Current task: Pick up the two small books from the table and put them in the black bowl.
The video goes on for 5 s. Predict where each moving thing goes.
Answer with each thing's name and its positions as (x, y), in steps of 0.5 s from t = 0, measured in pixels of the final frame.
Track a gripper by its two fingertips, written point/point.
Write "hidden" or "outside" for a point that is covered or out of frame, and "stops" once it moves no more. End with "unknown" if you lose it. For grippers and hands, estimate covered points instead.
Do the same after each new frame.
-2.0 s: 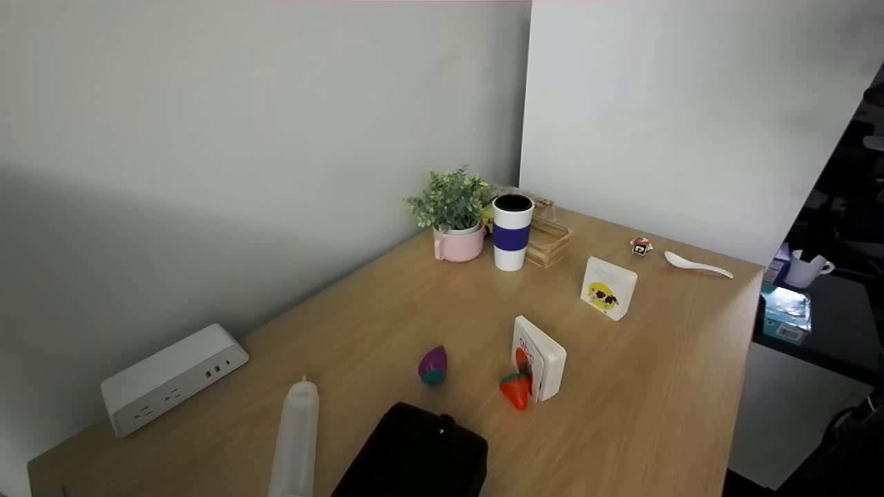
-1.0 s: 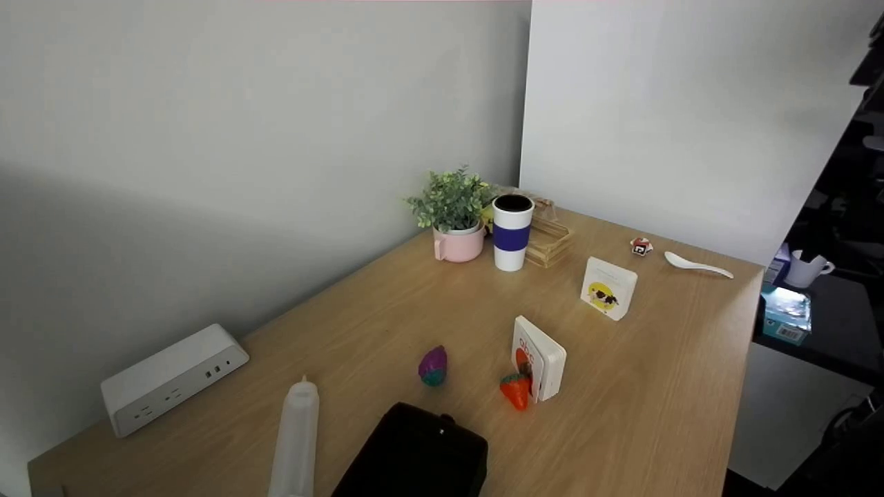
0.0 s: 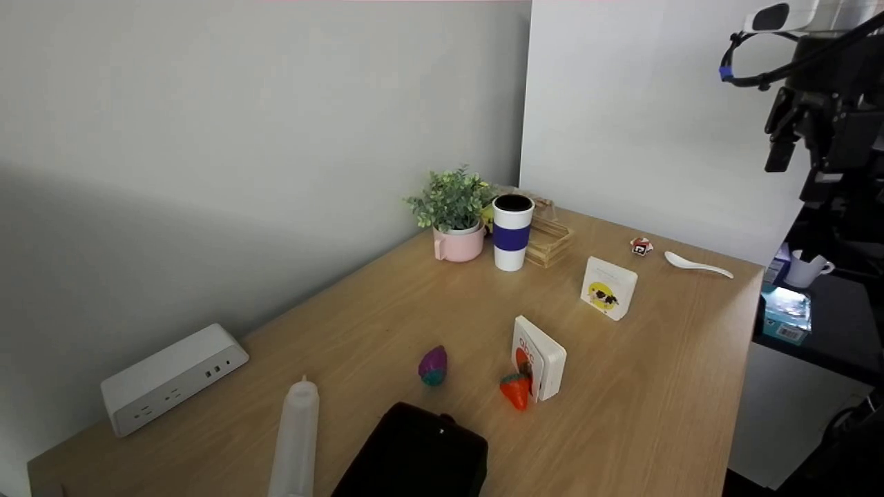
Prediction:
gripper: (773, 170)/(809, 197) (749, 207)/(772, 234) (715, 225)/(729, 249) (705, 236)/(718, 260) (707, 239)/(718, 263) (677, 260)/(696, 286) (653, 267)/(661, 293) (641, 262)/(637, 290) (634, 266)/(625, 292) (628, 265)/(618, 290) (619, 265)/(611, 287)

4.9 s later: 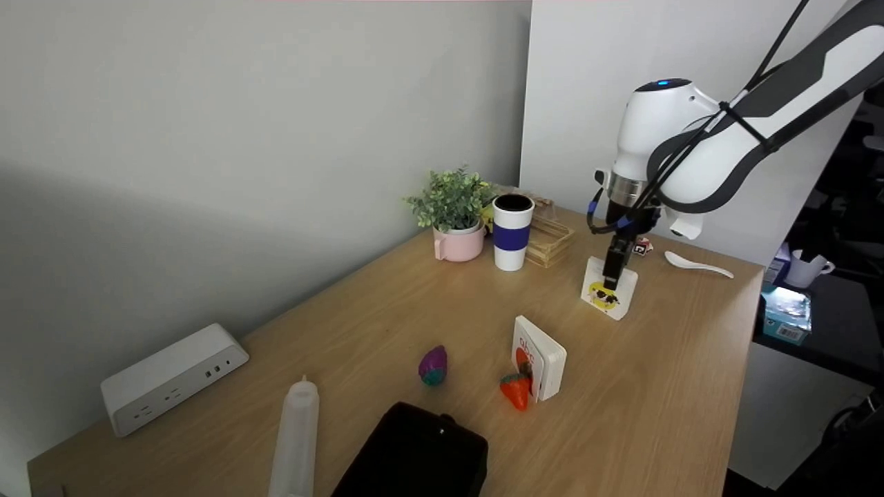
small book with cow cover: (608, 289) (610, 285) (618, 272) (625, 259) (656, 287) (663, 313) (669, 328) (658, 336) (606, 360) (515, 374) (424, 389)
gripper: (620, 264)/(611, 288) (616, 274)/(613, 284) (618, 271)/(617, 275) (628, 251)/(628, 256) (657, 276)/(661, 281) (664, 299)/(670, 305) (669, 314)/(678, 319) (673, 313)/(681, 318) (602, 351)/(610, 356) (483, 378)/(490, 385) (428, 378)/(432, 384)

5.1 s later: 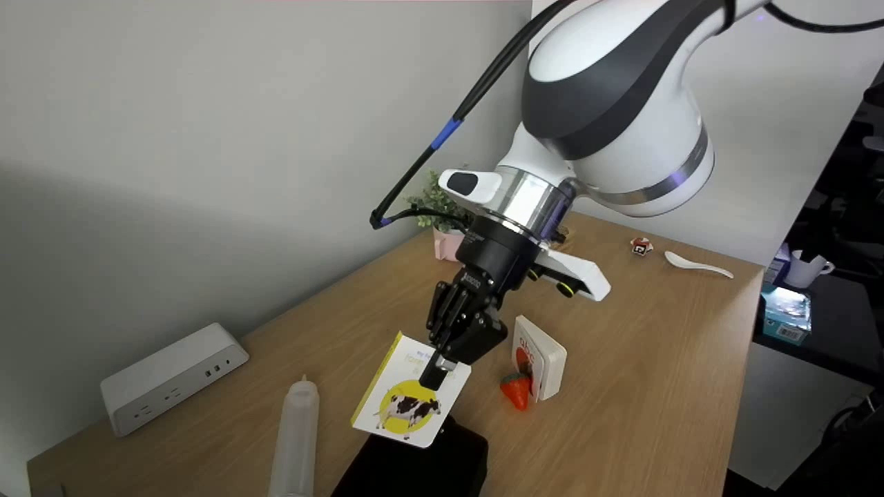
small book with cow cover: (412, 391) (412, 405) (431, 414) (444, 423) (447, 421) (441, 426) stops
gripper: (426, 378)/(430, 385) (425, 393)/(426, 400) (440, 403)/(440, 411) (451, 415)/(450, 424) (455, 402)/(453, 421) (455, 381)/(449, 428) (446, 340)/(435, 392) (472, 258)/(445, 293) (492, 244)/(461, 278) (510, 247)/(469, 270) (551, 289)/(502, 310)

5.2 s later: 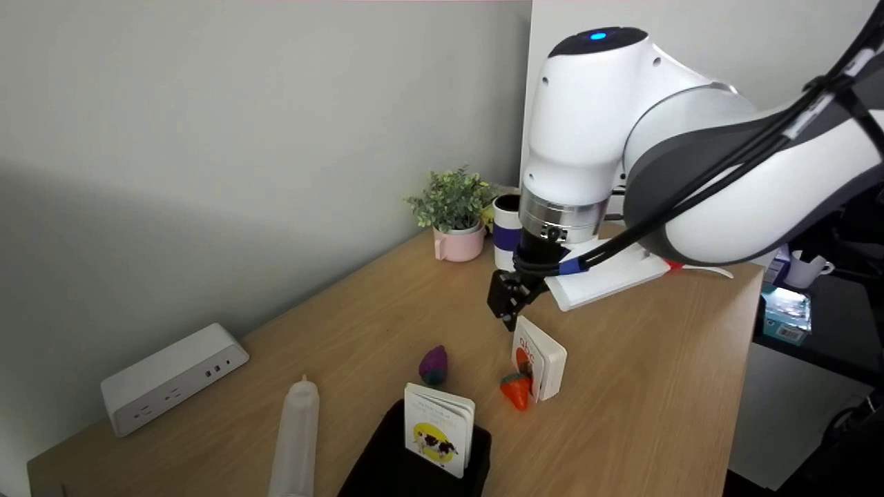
small abc book with bear cover: (537, 358) (537, 358) (537, 358) (537, 358) (526, 360) (504, 344) (479, 301) (447, 264) (424, 301) (414, 318) (391, 332)
red toy strawberry: (515, 391) (515, 391) (515, 391) (515, 391) (513, 395) (505, 415) (490, 380) (488, 396) (488, 399) (488, 389) (489, 381)
gripper: (562, 305)/(511, 325) (573, 321)/(521, 337) (554, 335)/(513, 353) (557, 359)/(535, 377) (548, 366)/(541, 371) (532, 352)/(526, 356) (504, 316)/(498, 320) (473, 286)/(467, 290) (456, 319)/(452, 325) (457, 329)/(453, 335) (432, 350)/(429, 357)

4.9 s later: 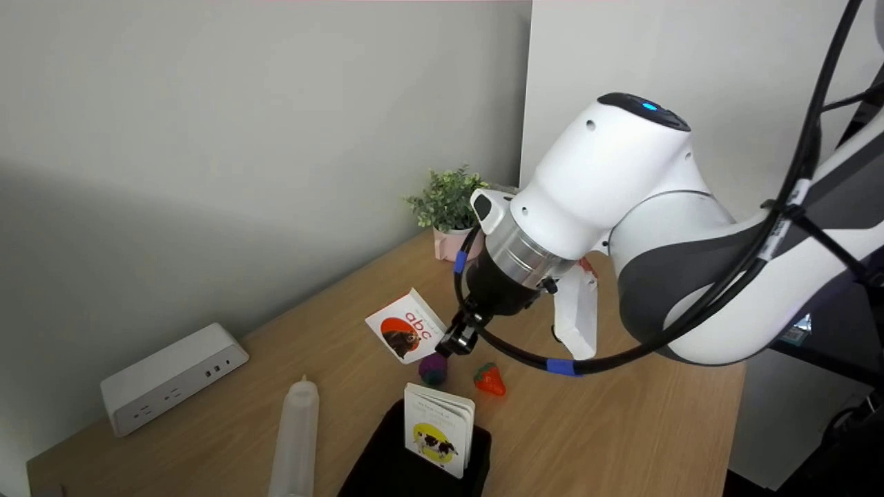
small abc book with bear cover: (407, 327) (347, 354) (314, 380) (321, 393) (332, 401) (340, 401) (342, 398) (358, 398) (431, 408) (489, 419) (517, 434)
red toy strawberry: (489, 380) (488, 392) (487, 397) (487, 389) (487, 399) (484, 390) (484, 392) (485, 393) hidden hidden hidden
gripper: (445, 344)/(442, 351) (393, 358)/(391, 366) (361, 405)/(358, 413) (371, 414)/(366, 421) (375, 422)/(370, 428) (383, 426)/(377, 432) (381, 431)/(374, 437) (383, 429)/(373, 435) (468, 401)/(457, 406) (546, 446)/(536, 453) (597, 448)/(592, 457)

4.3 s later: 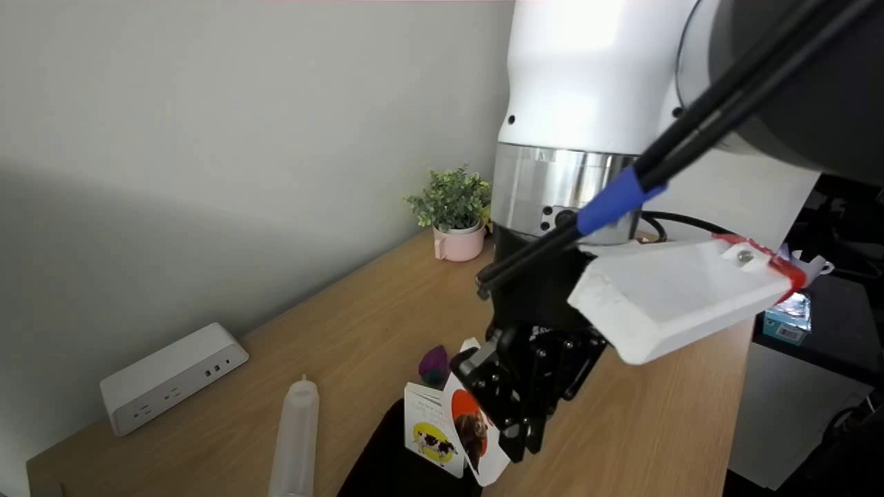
small abc book with bear cover: (479, 414) (508, 429) (536, 444) (548, 458) (524, 458) (459, 445) (443, 457) (457, 452) stops
gripper: (522, 439)/(510, 445) (601, 448)/(594, 456) (597, 450)/(592, 459) (599, 462)/(594, 471) (579, 453)/(577, 463) (512, 446)/(507, 455) (483, 466)/(478, 474) (497, 456)/(491, 465) (498, 441)/(474, 476) (495, 434)/(446, 494) (476, 397)/(407, 435)

